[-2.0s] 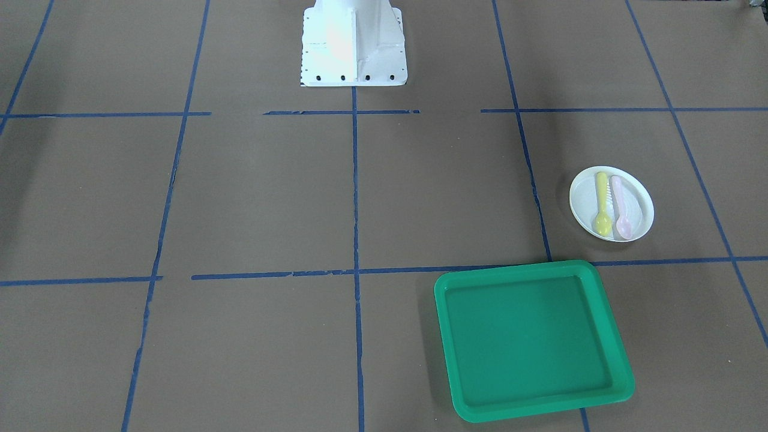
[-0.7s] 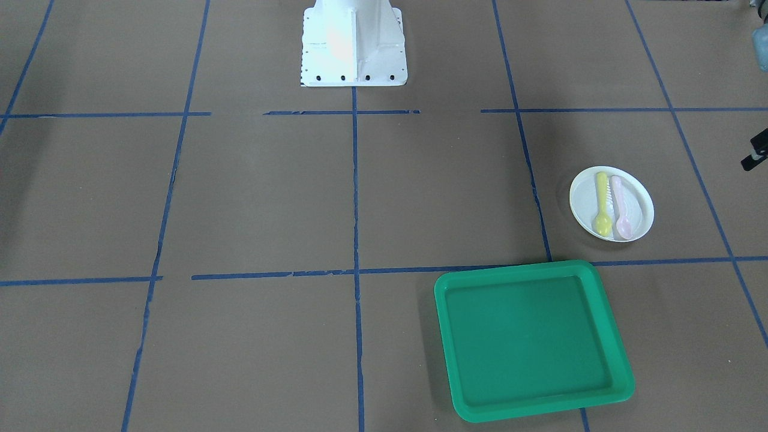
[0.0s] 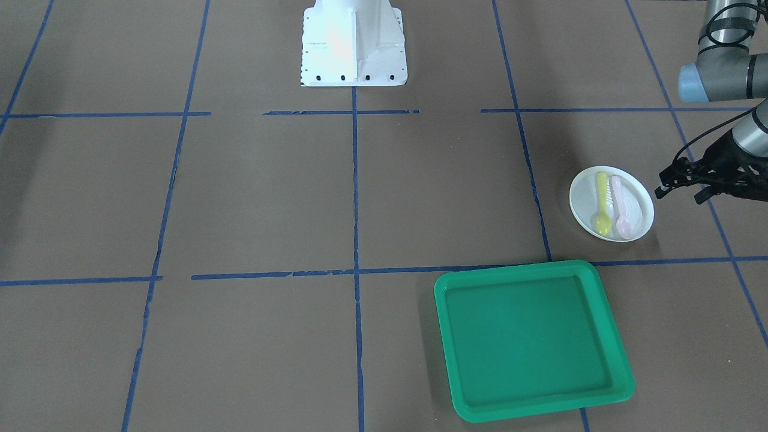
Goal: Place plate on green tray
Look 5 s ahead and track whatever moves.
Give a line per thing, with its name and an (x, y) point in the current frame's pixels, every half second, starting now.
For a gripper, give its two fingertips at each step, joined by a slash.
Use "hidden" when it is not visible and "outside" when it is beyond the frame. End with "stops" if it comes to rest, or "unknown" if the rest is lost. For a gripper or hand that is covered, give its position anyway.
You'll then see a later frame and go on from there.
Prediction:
white plate: (612, 204) (612, 204) (613, 204) (614, 204) (613, 202) (609, 199) (609, 195) (654, 192) (647, 208) (641, 224) (632, 242)
yellow spoon: (602, 205) (602, 205) (603, 205) (604, 205) (603, 204) (599, 201) (599, 197) (638, 195) (631, 211) (624, 228) (615, 246)
pink spoon: (620, 208) (620, 208) (621, 208) (622, 208) (621, 206) (617, 203) (617, 200) (660, 197) (653, 213) (646, 229) (636, 247)
robot's left gripper: (694, 201)/(657, 196) (679, 215)/(642, 210) (659, 214)/(624, 208) (657, 211)/(626, 205) (648, 210)/(630, 206) (637, 206)/(635, 206) (654, 195)/(652, 194) (693, 193)/(692, 193) (688, 186)/(687, 185) (679, 205)/(678, 205) (670, 235)/(669, 235)

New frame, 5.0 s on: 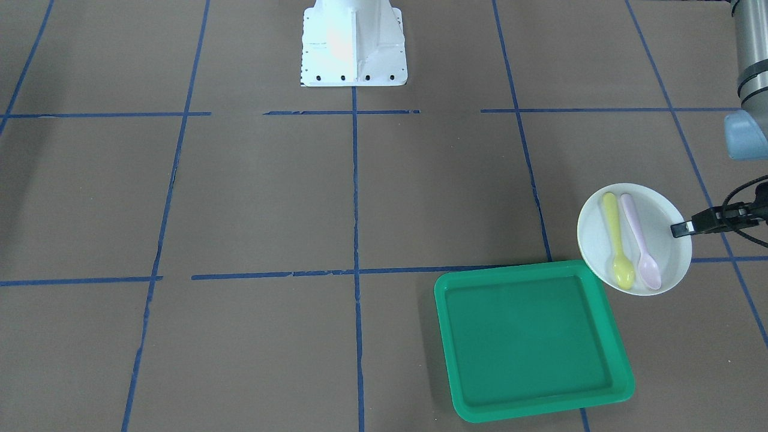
white plate: (635, 239) (601, 276) (568, 314) (549, 329) (537, 333) (529, 336) stops
yellow spoon: (618, 242) (587, 282) (556, 322) (539, 338) (528, 342) (521, 344) stops
pink spoon: (640, 244) (607, 280) (575, 317) (555, 331) (542, 335) (534, 337) stops
robot's left gripper: (672, 233)/(671, 233) (643, 261)/(641, 261) (606, 293)/(605, 294) (566, 306)/(565, 306) (561, 306)/(561, 307) (571, 295)/(556, 308) (584, 286)/(558, 293) (636, 272)/(598, 269) (705, 251)/(652, 238) outside/(720, 220) outside/(758, 176)

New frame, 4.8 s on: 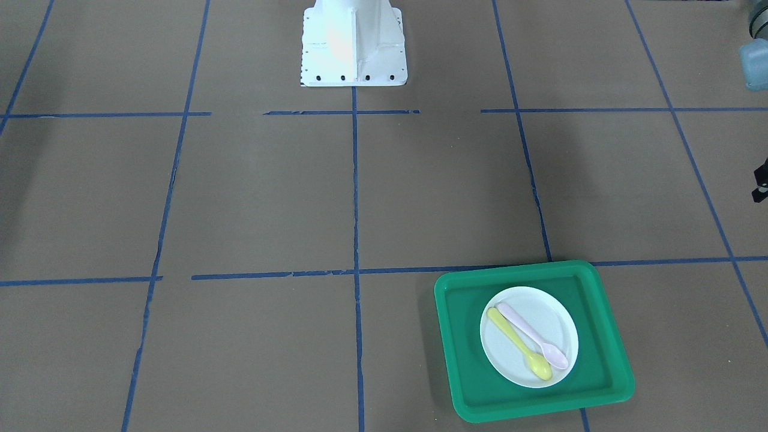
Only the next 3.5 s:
robot's left gripper: outside/(753, 200) outside/(758, 150) outside outside stops

